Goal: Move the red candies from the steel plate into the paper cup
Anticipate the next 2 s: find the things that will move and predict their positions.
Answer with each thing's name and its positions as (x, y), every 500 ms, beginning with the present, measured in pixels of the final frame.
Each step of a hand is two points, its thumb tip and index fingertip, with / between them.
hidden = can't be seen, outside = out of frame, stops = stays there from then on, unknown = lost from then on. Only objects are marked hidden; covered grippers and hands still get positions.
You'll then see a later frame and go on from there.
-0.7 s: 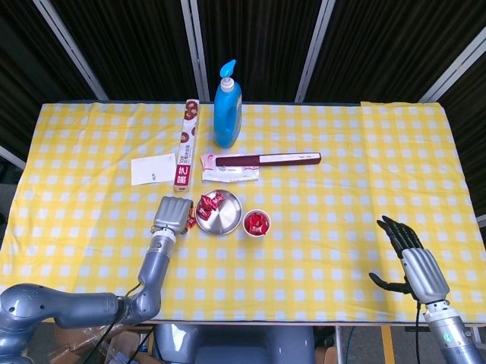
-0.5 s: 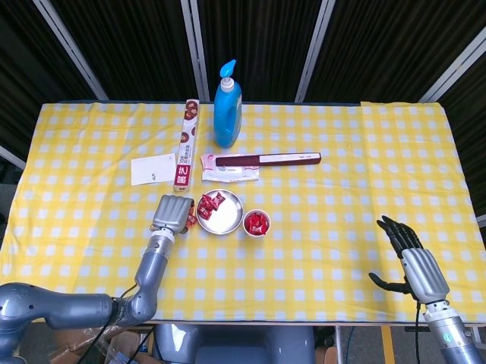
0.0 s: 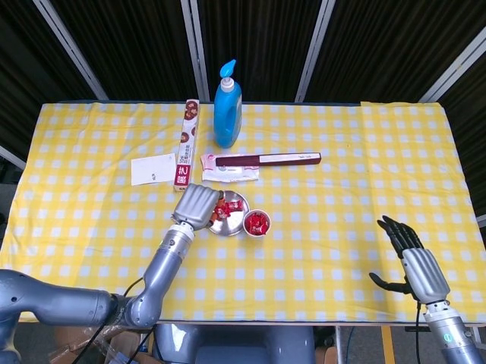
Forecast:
red wrapped candy: (213, 216) (236, 220) (243, 220) (249, 221) (251, 220)
left robot hand: (212, 221)/(219, 208) (235, 222)/(241, 212) (242, 221)/(251, 200) (236, 219)/(246, 186) (189, 214)/(195, 165)

